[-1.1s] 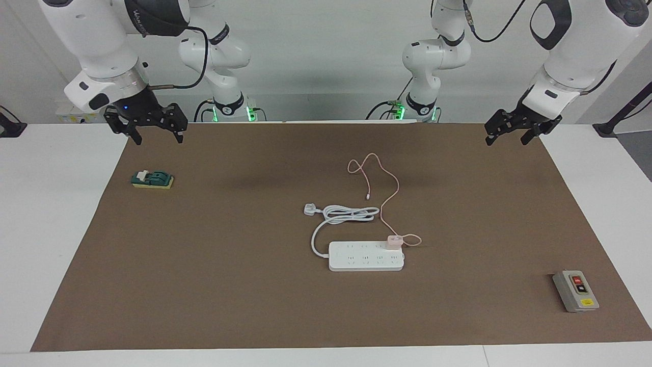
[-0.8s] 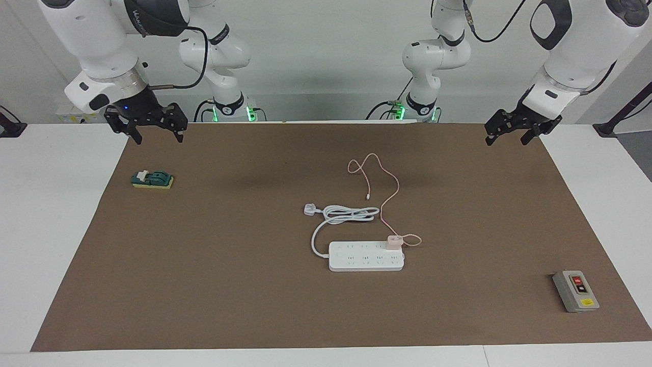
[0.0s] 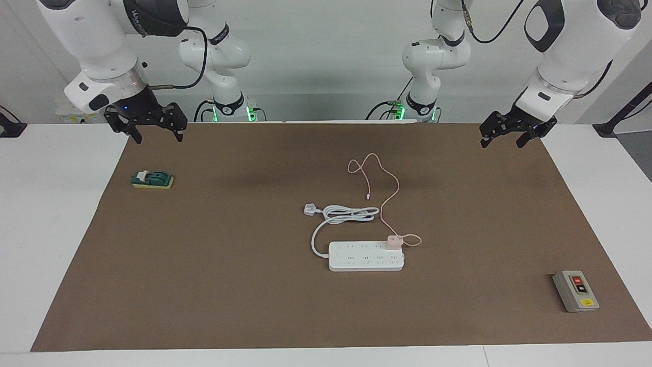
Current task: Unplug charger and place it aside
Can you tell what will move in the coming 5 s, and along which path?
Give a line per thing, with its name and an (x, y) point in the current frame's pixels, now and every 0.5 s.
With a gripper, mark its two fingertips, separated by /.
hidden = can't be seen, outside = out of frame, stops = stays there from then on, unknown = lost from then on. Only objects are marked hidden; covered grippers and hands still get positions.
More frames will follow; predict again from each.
robot's left gripper: (486, 145)/(519, 144) (477, 160)/(502, 148) (440, 215)/(445, 188) (407, 247)/(404, 218) (399, 252)/(395, 225) (400, 254)/(396, 229) (397, 250)/(396, 236) stops
robot's right gripper: (141, 140)/(180, 139) (142, 140)/(180, 139) (171, 143)/(207, 143) (240, 157)/(269, 164) (295, 173)/(316, 189) (320, 203)/(332, 225) (332, 228)/(338, 253) (337, 238)/(343, 264) (338, 241)/(345, 268) stops

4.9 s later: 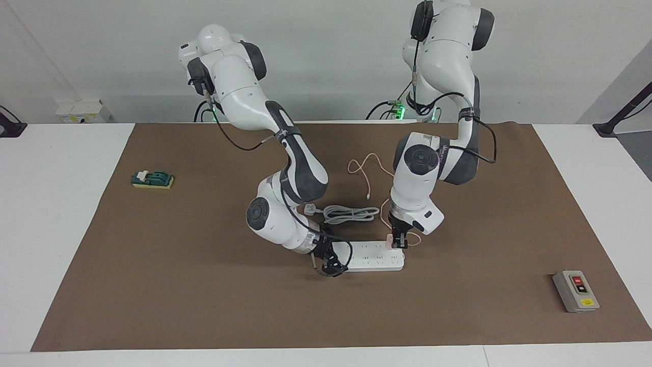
pink charger with cable: (394, 242) (399, 238) (461, 217) (529, 200) (525, 199) (483, 215) stops
robot's left gripper: (397, 247)/(396, 239) (401, 244)/(401, 235) (469, 221)/(468, 211) (533, 205)/(536, 196) (531, 202)/(542, 187) (526, 192)/(549, 176) (504, 172)/(534, 162) (501, 161)/(532, 153) (491, 140)/(522, 134) stops
robot's right gripper: (339, 243)/(345, 268) (339, 243)/(345, 268) (339, 243)/(345, 268) (342, 241)/(349, 267) (319, 216)/(327, 244) (275, 191)/(288, 216) (213, 180)/(236, 196) (152, 166)/(188, 169) (126, 146)/(166, 144) (123, 141)/(162, 140) (134, 139)/(172, 138)

